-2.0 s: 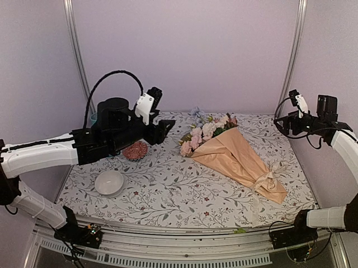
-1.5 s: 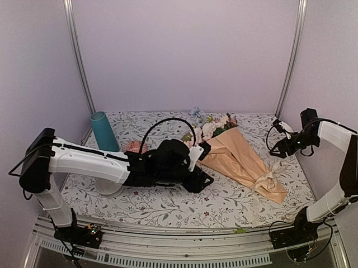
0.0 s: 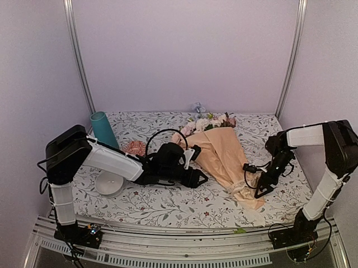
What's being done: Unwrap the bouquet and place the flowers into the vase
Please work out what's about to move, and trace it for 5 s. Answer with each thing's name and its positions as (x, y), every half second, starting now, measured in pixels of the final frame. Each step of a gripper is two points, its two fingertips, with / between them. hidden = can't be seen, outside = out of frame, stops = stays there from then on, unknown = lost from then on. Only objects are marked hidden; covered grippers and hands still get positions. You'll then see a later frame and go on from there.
peach and green wrapping paper: (224, 161) (206, 164) (202, 165) stops
cream printed ribbon: (244, 191) (212, 196) (205, 197) (205, 197) (208, 197) (211, 196) (211, 196) (211, 196) (209, 193) (208, 190) (208, 185)
bunch of pink and blue flowers: (214, 143) (205, 142) stops
white rose stem: (214, 146) (203, 144) (201, 144) stops
robot's left gripper: (198, 175)/(207, 179) (179, 169)/(189, 173) (194, 182)/(202, 193) (194, 191)/(198, 198) (188, 193)/(188, 193) (189, 178)/(189, 178) (186, 162)/(195, 166) (192, 155)/(198, 155) (192, 164)/(195, 164) (193, 168)/(193, 168) (189, 172)/(189, 172)
robot's right gripper: (256, 197)/(259, 190) (230, 195)/(228, 187) (229, 176)/(231, 169) (237, 193)/(238, 191) (230, 212)/(227, 205) (236, 171)/(237, 165) (225, 183)/(225, 173) (221, 186)/(220, 181) (221, 179)/(221, 179) (219, 163)/(219, 163) (231, 133)/(231, 133)

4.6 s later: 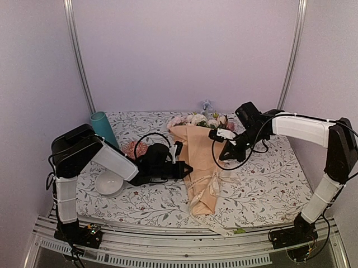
cream printed ribbon: (208, 189) (208, 184) (211, 180) (211, 184) (210, 185) (204, 183) (192, 177) (180, 173) (175, 182) (175, 185) (180, 185)
robot's left gripper: (192, 170)/(192, 170) (189, 171)/(189, 171) (188, 173)/(188, 173) (185, 157)/(191, 160) (203, 181)/(212, 188) (202, 188)/(202, 188) (184, 151)/(184, 151) (142, 150)/(142, 150) (133, 168)/(137, 170) (160, 170)/(171, 179) (195, 173)/(205, 187)
robot's right gripper: (221, 158)/(221, 158) (238, 124)/(238, 124) (254, 119)/(255, 118) (262, 148)/(270, 142) (248, 154)/(252, 148) (247, 155)/(251, 149) (247, 155)/(251, 149) (229, 173)/(230, 166) (214, 188)/(215, 181) (213, 184)/(213, 183) (212, 181)/(212, 181)

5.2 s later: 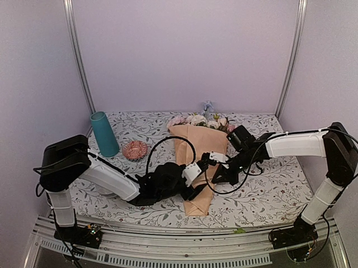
cream printed ribbon: (182, 185) (190, 181) (193, 178) (199, 173) (201, 174) (203, 175) (207, 175) (211, 174) (213, 174) (213, 174) (218, 170)
robot's left gripper: (196, 171)/(206, 185) (179, 166)/(192, 176) (178, 163)/(190, 171) (158, 165)/(171, 171) (161, 171)/(174, 180) (187, 175)/(196, 186) (188, 171)/(197, 183) (172, 165)/(178, 170) (169, 175)/(177, 182) (178, 181)/(185, 189) (187, 174)/(195, 183)
robot's right gripper: (213, 182)/(213, 181) (218, 184)/(218, 183) (222, 181)/(222, 180) (243, 178)/(243, 177) (232, 168)/(234, 163) (207, 174)/(209, 169) (212, 158)/(212, 158) (262, 156)/(263, 156) (249, 152)/(252, 146) (203, 169)/(205, 162) (212, 151)/(212, 151)

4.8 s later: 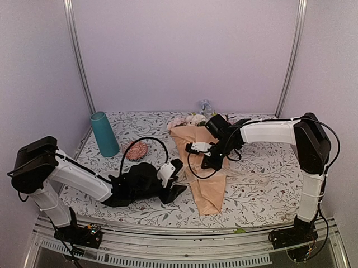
peach and green wrapping paper: (204, 164) (206, 163) (206, 162) (205, 162) (205, 162) (205, 163) (205, 163) (209, 164) (217, 165) (220, 165) (219, 164)
cream printed ribbon: (213, 174) (230, 162) (238, 171) (238, 173) (238, 173) (236, 170) (227, 170) (216, 175) (213, 178) stops
robot's left gripper: (178, 179)/(186, 188) (213, 160)/(222, 171) (217, 163)/(224, 174) (201, 164)/(209, 177) (192, 172)/(200, 184) (187, 168)/(196, 180) (157, 140)/(170, 150) (137, 144)/(149, 151) (173, 153)/(181, 160) (182, 162)/(190, 169) (169, 152)/(179, 160)
robot's right gripper: (203, 167)/(203, 167) (267, 130)/(267, 130) (275, 146)/(284, 144) (243, 164)/(244, 154) (227, 184)/(229, 171) (230, 167)/(230, 167) (184, 157)/(184, 156) (173, 179)/(171, 163) (233, 181)/(236, 169) (240, 166)/(245, 155) (228, 156)/(233, 153)

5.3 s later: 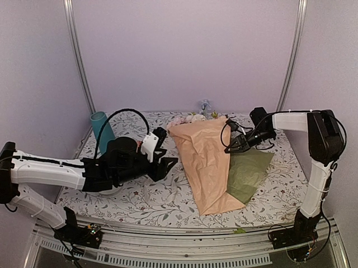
peach and green wrapping paper: (219, 164) (215, 167) (205, 171) (195, 174) (195, 174) (195, 178) (196, 181) stops
robot's left gripper: (167, 152)/(178, 160) (156, 135)/(168, 143) (158, 111)/(173, 119) (189, 146)/(191, 147) (189, 185)/(189, 185) (187, 190)/(187, 190) (188, 188)/(188, 188) (189, 160)/(189, 160) (183, 156)/(191, 159) (184, 160)/(191, 163) (185, 163)/(192, 165)
robot's right gripper: (225, 152)/(226, 152) (191, 163)/(191, 163) (189, 179)/(184, 172) (221, 174)/(221, 167) (215, 193)/(215, 186) (226, 241)/(218, 231) (225, 224)/(216, 210) (223, 159)/(224, 152) (212, 162)/(215, 160) (207, 163)/(211, 163) (206, 162)/(206, 162)

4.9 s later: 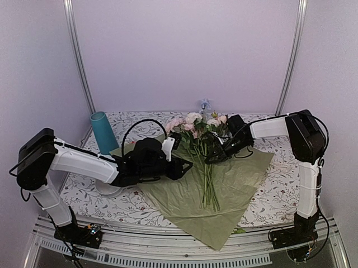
white rose stem: (201, 142) (197, 126) (199, 120) (200, 118) (192, 106) (151, 65) (107, 37) (86, 31) (79, 44) (83, 67) (85, 78)
robot's left gripper: (185, 162)/(192, 165) (190, 154)/(200, 157) (199, 137)/(209, 138) (209, 134)/(212, 134) (207, 136)/(207, 136) (162, 96)/(163, 96) (114, 57)/(114, 57) (88, 43)/(89, 43) (81, 57)/(81, 57) (88, 84)/(88, 84) (91, 96)/(94, 96)
robot's right gripper: (206, 162)/(206, 162) (210, 152)/(210, 152) (214, 151)/(214, 151) (215, 151)/(215, 151) (227, 147)/(227, 144) (248, 137)/(250, 134) (248, 138)/(249, 135) stops

